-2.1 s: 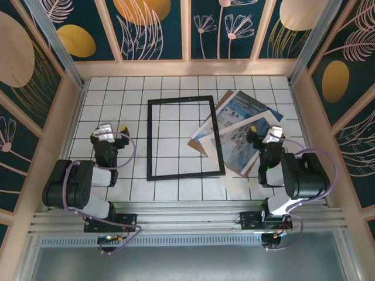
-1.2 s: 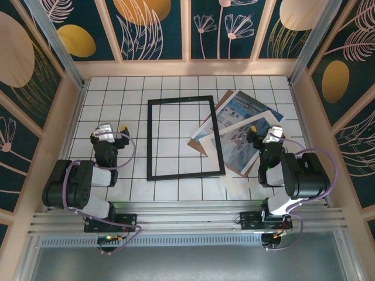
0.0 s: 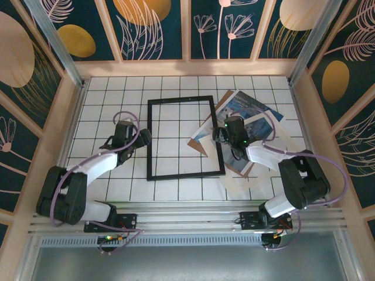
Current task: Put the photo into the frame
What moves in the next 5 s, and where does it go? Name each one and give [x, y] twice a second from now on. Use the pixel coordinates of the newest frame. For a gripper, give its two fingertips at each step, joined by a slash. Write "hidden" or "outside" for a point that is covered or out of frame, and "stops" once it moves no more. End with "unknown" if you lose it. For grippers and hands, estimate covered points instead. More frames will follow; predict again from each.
black picture frame: [183, 138] [183, 138] [182, 138] [176, 136] [166, 134] [157, 132] stops
robot's left gripper: [131, 139]/[146, 134] [144, 139]/[154, 138] [146, 139]/[150, 138] [138, 131]/[142, 131] [123, 127]/[127, 128] [117, 125]/[126, 127] [119, 115]/[133, 113] [160, 119]/[173, 119] [200, 122]/[212, 127] [212, 129]/[224, 135] [213, 129]/[224, 135]
robot's right gripper: [217, 131]/[232, 132] [216, 136]/[228, 137] [215, 136]/[227, 137] [222, 128]/[235, 130] [220, 130]/[233, 132] [224, 130]/[237, 133] [235, 132]/[249, 137] [220, 121]/[234, 124] [259, 133]/[275, 144] [277, 148]/[289, 163] [270, 144]/[278, 157]

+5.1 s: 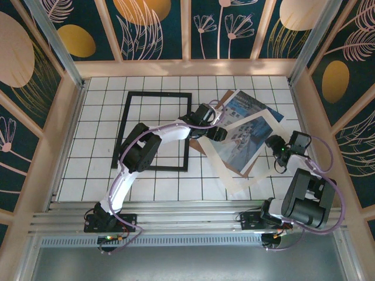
clear plastic sheet: [244, 139] [244, 139] [243, 139] [242, 138] [241, 138] [240, 137] [239, 137] stops
cream mat board: [250, 150] [249, 150] [246, 150] [242, 146] [241, 144] [241, 145] [239, 144] stops
robot's left gripper: [213, 130]/[224, 135] [209, 129]/[222, 134] [214, 118]/[227, 123] [213, 125]/[225, 131] [214, 130]/[225, 135] [209, 125]/[221, 130] stops
robot's right gripper: [269, 141]/[277, 154] [272, 134]/[282, 147] [272, 152]/[282, 165] [267, 140]/[276, 152] [264, 133]/[272, 142] [269, 134]/[280, 144] [269, 138]/[281, 149] [260, 133]/[269, 143] [256, 130]/[265, 139] [254, 128]/[261, 137] [258, 128]/[262, 135]

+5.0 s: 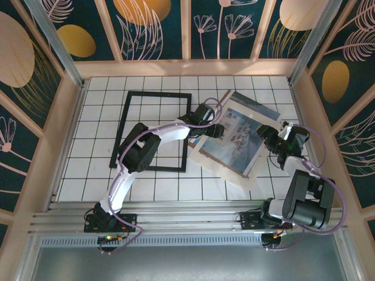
clear plastic sheet: [238, 134] [234, 125] [227, 107] [215, 77] [203, 70] [202, 67] [205, 66] [206, 68] [206, 71] [203, 82] [197, 103]
robot's left gripper: [208, 127]/[221, 131] [206, 125]/[221, 129] [181, 88]/[199, 91] [162, 79]/[176, 81] [166, 68]/[175, 71] [174, 70]/[179, 72] [174, 70]/[177, 72] [174, 71]/[176, 73] [174, 71]/[176, 72] [174, 80]/[174, 80] [167, 111]/[167, 111]
robot's right gripper: [258, 128]/[262, 135] [262, 126]/[262, 126] [243, 92]/[243, 92] [229, 74]/[230, 74] [223, 64]/[223, 64] [224, 61]/[224, 61] [233, 60]/[233, 59] [238, 61]/[238, 61] [237, 63]/[237, 63] [234, 79]/[234, 79] [217, 118]/[220, 120]

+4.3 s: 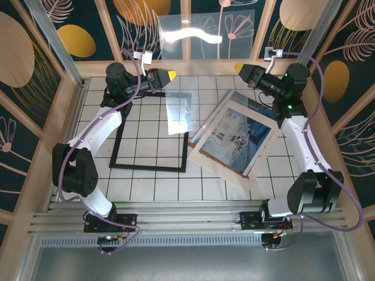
clear plastic sheet: [206, 73] [200, 94] [193, 116] [191, 124] [190, 124] [188, 125] [186, 125] stops
robot's left gripper: [175, 72]/[175, 72] [170, 101]/[170, 101] [160, 119]/[160, 119] [155, 115]/[156, 115] [153, 115]/[153, 115] [149, 118]/[149, 118] stops
robot's right gripper: [236, 66]/[236, 66] [221, 112]/[222, 113] [221, 120]/[226, 125] [222, 123]/[229, 127] [222, 121]/[230, 126] [221, 121]/[228, 125] [218, 123]/[226, 127] stops

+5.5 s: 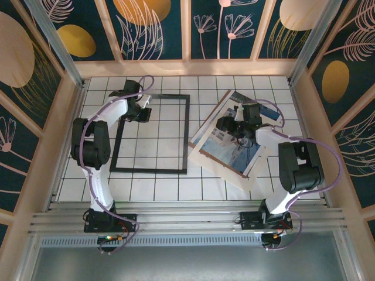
clear plastic sheet: [185, 127] [184, 128] [183, 130] [180, 132] [178, 133] [177, 133] [177, 133] stops
robot's left gripper: [147, 119]/[147, 119] [148, 122]/[150, 122] [150, 123]/[150, 123] [152, 123]/[153, 123] [152, 123]/[154, 123] [152, 124]/[156, 123] [153, 121]/[154, 120] [148, 122]/[148, 122] [148, 123]/[149, 123] stops
robot's right gripper: [217, 125]/[225, 128] [217, 125]/[225, 129] [215, 125]/[223, 129] [205, 131]/[212, 134] [203, 135]/[207, 137] [204, 135]/[204, 135] [203, 137]/[204, 138] [204, 131]/[209, 134] stops

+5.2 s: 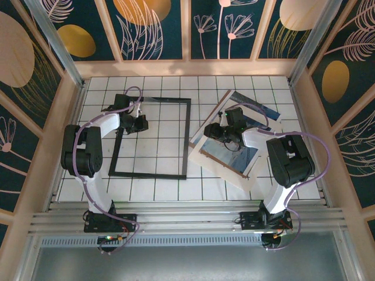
clear plastic sheet: [174, 135] [173, 135] [171, 135] [169, 135] [166, 135] [164, 135] [163, 135] [162, 135] [160, 135] [157, 136] [156, 136]
robot's left gripper: [147, 127]/[147, 127] [144, 126]/[144, 125] [141, 125]/[142, 125] [137, 125]/[137, 125] [134, 124]/[134, 124] [132, 124]/[132, 124] [131, 124]/[132, 124] [134, 124]/[136, 124] [123, 124]/[138, 123] [116, 117]/[132, 111] [131, 114]/[144, 106]
robot's right gripper: [205, 132]/[211, 135] [205, 132]/[211, 134] [205, 131]/[211, 133] [204, 131]/[212, 133] [203, 131]/[214, 133] [202, 131]/[215, 133] [202, 132]/[215, 134] [202, 132]/[214, 134] [202, 130]/[214, 133] [189, 133]/[203, 134] [179, 124]/[193, 125]

